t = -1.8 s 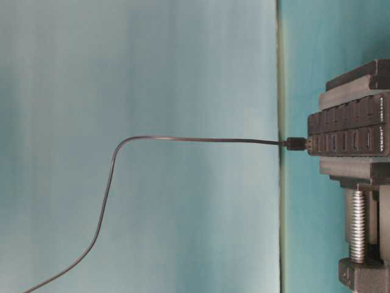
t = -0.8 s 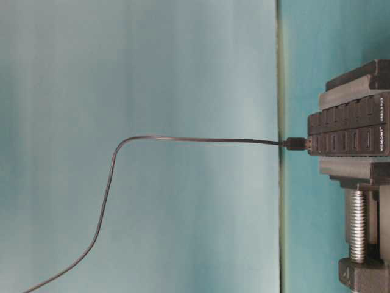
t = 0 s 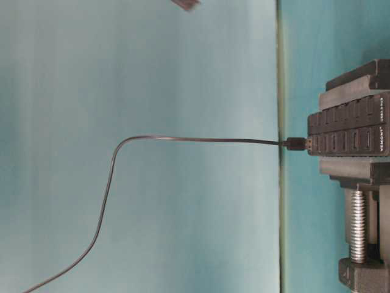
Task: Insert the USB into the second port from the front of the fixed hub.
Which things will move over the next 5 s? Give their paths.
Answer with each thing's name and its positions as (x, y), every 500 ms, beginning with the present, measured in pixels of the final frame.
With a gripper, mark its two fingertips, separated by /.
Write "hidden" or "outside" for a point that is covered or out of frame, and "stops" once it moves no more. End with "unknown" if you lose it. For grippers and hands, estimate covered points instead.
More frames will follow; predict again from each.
robot's right gripper: outside (224, 25)/(224, 25) (235, 59)/(235, 59) (257, 89)/(257, 89) (270, 108)/(270, 108) (277, 116)/(277, 116) (276, 117)/(276, 117) (286, 118)/(271, 116) (289, 134)/(265, 128) (295, 142)/(270, 135) (299, 142)/(273, 135)

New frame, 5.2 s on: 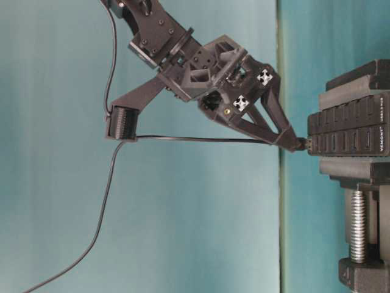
black USB plug with cable: (297, 144) (297, 144) (297, 144) (297, 145) (297, 145) (282, 145) (276, 149) (264, 153) (260, 149) (265, 148) (282, 148)
robot's right gripper: (296, 144)/(273, 137) (302, 145)/(280, 139) (294, 143)/(290, 142) (293, 143)/(290, 142) (292, 143)/(290, 142) (272, 144)/(270, 143) (271, 145)/(269, 145) (252, 150)/(251, 150) (248, 144)/(247, 144) (255, 144)/(253, 143) (273, 144)/(271, 144)

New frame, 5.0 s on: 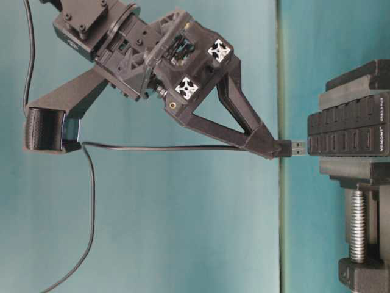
black USB plug with cable: (283, 148) (306, 144) (321, 143) (332, 142) (337, 141) (339, 141) (341, 142) stops
robot's right gripper: (273, 144)/(271, 144) (294, 140)/(292, 139) (311, 138)/(308, 138) (321, 137)/(319, 137) (327, 136)/(324, 136) (333, 133)/(330, 133) (337, 132)/(334, 132) (343, 130)/(340, 130) (349, 129)/(346, 128) (353, 127)/(350, 127) (354, 127)/(350, 127)

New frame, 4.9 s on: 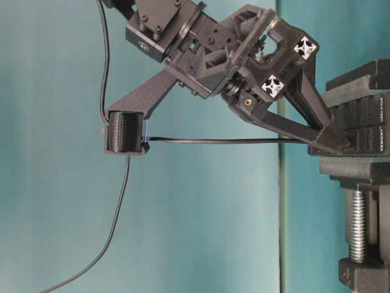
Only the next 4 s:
robot's right gripper: (354, 127)/(350, 127) (360, 133)/(340, 132) (372, 130)/(334, 128) (371, 131)/(334, 129) (346, 118)/(314, 118) (322, 102)/(295, 106) (305, 90)/(281, 97) (300, 87)/(277, 94) unknown

